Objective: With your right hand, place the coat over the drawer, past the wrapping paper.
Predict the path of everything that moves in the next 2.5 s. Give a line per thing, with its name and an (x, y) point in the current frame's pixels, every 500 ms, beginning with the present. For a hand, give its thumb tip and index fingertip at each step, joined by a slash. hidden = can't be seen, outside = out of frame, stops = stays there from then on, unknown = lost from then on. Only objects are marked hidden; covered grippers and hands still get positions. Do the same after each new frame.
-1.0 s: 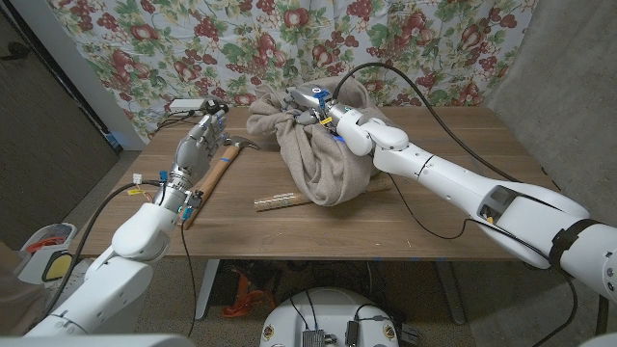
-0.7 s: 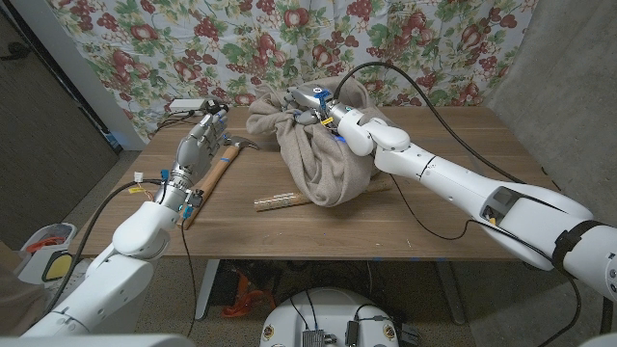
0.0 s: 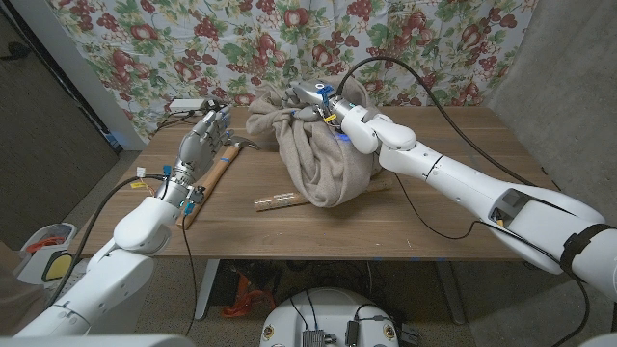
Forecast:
beige coat: (322, 140) (322, 140) (321, 143) (319, 149) (317, 155) (316, 159)
right hand: (288, 112)/(286, 95) (288, 109)/(290, 86) (288, 103)/(294, 76) (290, 92)/(298, 65) (291, 80)/(302, 53) (292, 73)/(305, 46)

